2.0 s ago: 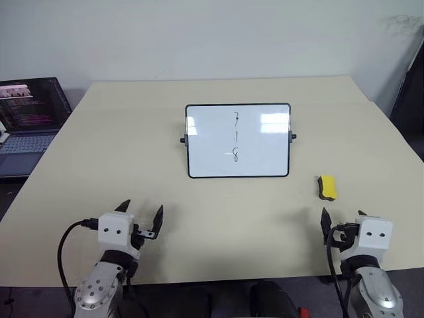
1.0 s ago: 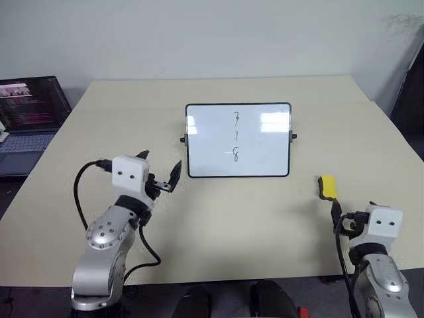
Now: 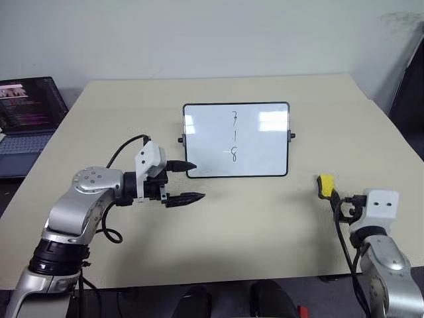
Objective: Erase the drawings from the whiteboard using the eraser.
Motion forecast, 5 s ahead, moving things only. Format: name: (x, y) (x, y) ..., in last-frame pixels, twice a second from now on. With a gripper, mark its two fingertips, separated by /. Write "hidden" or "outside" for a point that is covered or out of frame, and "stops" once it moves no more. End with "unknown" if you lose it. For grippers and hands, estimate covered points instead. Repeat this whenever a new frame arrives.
left gripper: (197, 166)/(205, 195) (198, 163)/(208, 191) (200, 159)/(211, 187) (201, 156)/(213, 184) stops
right gripper: (333, 189)/(366, 191) (327, 189)/(360, 191) (322, 188)/(353, 190) (318, 188)/(348, 189) (315, 184)/(345, 185) (319, 185)/(341, 185) stops

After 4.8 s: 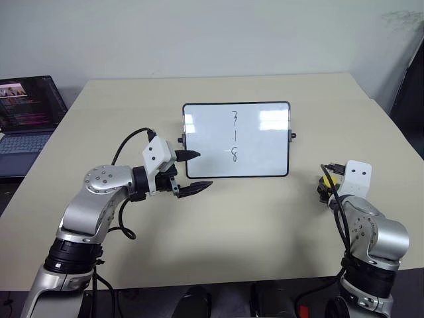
yellow and black eraser: (328, 187) (329, 187) (329, 187) (329, 186) (329, 186) (330, 186) (331, 183) (332, 176) (334, 168) (310, 135) (277, 111)
left gripper: (200, 154)/(213, 182) (200, 154)/(212, 182) (199, 153)/(212, 181) (199, 153)/(212, 181) (199, 153)/(212, 181) (199, 153)/(212, 181) (199, 153)/(212, 181) (200, 153)/(212, 180) (200, 152)/(213, 180) (197, 150)/(214, 173) (190, 152)/(211, 170)
right gripper: (319, 187)/(339, 186) (319, 186)/(340, 186) (318, 186)/(341, 186) (320, 186)/(339, 185) (322, 185)/(337, 185) (323, 185)/(338, 184) (324, 183)/(339, 182) (325, 175)/(340, 175) (326, 168)/(342, 167) (302, 136)/(318, 134) (269, 113)/(284, 109)

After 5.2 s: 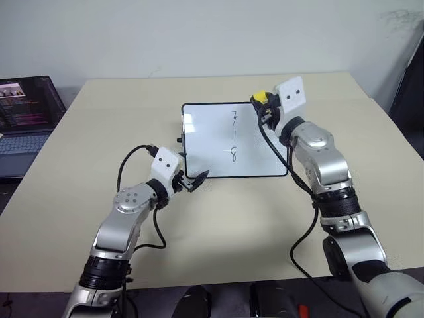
yellow and black eraser: (263, 103) (250, 103) (238, 105) (238, 106) (238, 111) (236, 120) (232, 131) (235, 114) (227, 119) (226, 123) (248, 110)
left gripper: (187, 154)/(209, 170) (184, 145)/(208, 163) (180, 145)/(205, 162) (189, 140)/(214, 158) (193, 138)/(218, 157) (192, 139)/(217, 157) (189, 140)/(215, 158) (189, 136)/(215, 154) (187, 141)/(213, 159) (188, 141)/(213, 158) (195, 144)/(219, 162)
right gripper: (256, 106)/(270, 101) (244, 106)/(257, 100) (231, 108)/(244, 101) (231, 110)/(244, 103) (232, 115)/(245, 108) (230, 123)/(242, 117) (226, 134)/(238, 127) (229, 117)/(242, 111) (221, 123)/(234, 116) (220, 127)/(233, 120) (242, 113)/(255, 107)

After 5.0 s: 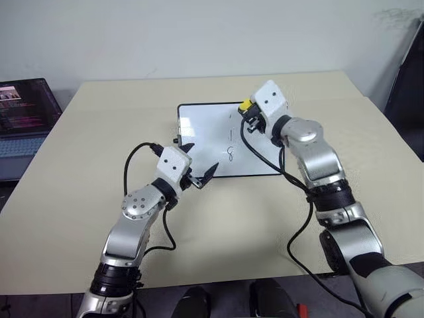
yellow and black eraser: (248, 110) (268, 140) (263, 127) (243, 121) (237, 116) (238, 122) (245, 133) (255, 137) (266, 145) (254, 133) (241, 131)
left gripper: (195, 144)/(219, 162) (173, 149)/(202, 162) (187, 147)/(214, 164) (191, 144)/(215, 161) (191, 144)/(215, 162) (191, 144)/(216, 162) (191, 146)/(216, 164) (188, 157)/(213, 175) (183, 166)/(207, 183) (183, 163)/(207, 180) (183, 160)/(207, 176)
right gripper: (242, 113)/(255, 107) (261, 142)/(276, 137) (256, 129)/(270, 124) (236, 124)/(250, 118) (230, 119)/(243, 113) (232, 125)/(245, 118) (238, 136)/(251, 129) (248, 140)/(262, 134) (258, 148)/(273, 142) (247, 135)/(262, 130) (234, 134)/(248, 128)

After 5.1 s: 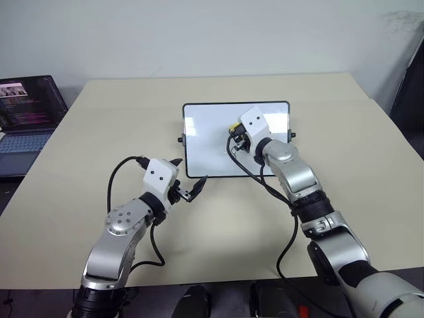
yellow and black eraser: (238, 132) (240, 135) (240, 140) (239, 138) (232, 122) (227, 131) (235, 139) (245, 139) (253, 137) (238, 129) (236, 140)
right gripper: (232, 135)/(245, 129) (233, 138)/(247, 131) (233, 143)/(246, 137) (232, 141)/(245, 135) (226, 125)/(239, 119) (221, 134)/(234, 127) (229, 142)/(241, 136) (239, 142)/(252, 135) (247, 140)/(260, 134) (231, 133)/(244, 125) (230, 144)/(242, 136)

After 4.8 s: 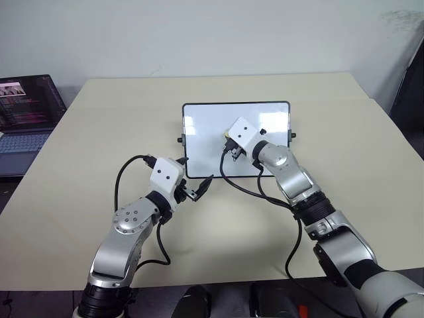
yellow and black eraser: (233, 140) (241, 141) (251, 141) (261, 140) (276, 158) (283, 167) (275, 158) (242, 148) (234, 151) (246, 158) (258, 166)
left gripper: (188, 158)/(213, 174) (189, 158)/(214, 174) (189, 157)/(214, 174) (189, 157)/(215, 174) (192, 162)/(218, 178) (192, 166)/(219, 180) (193, 168)/(219, 183) (194, 167)/(219, 183) (193, 168)/(218, 184) (194, 166)/(220, 182) (196, 163)/(221, 181)
right gripper: (227, 144)/(238, 136) (235, 145)/(247, 137) (245, 144)/(257, 137) (254, 143)/(268, 137) (269, 160)/(283, 155) (275, 169)/(290, 165) (268, 161)/(282, 156) (236, 152)/(249, 145) (228, 155)/(240, 147) (240, 162)/(252, 155) (252, 169)/(265, 162)

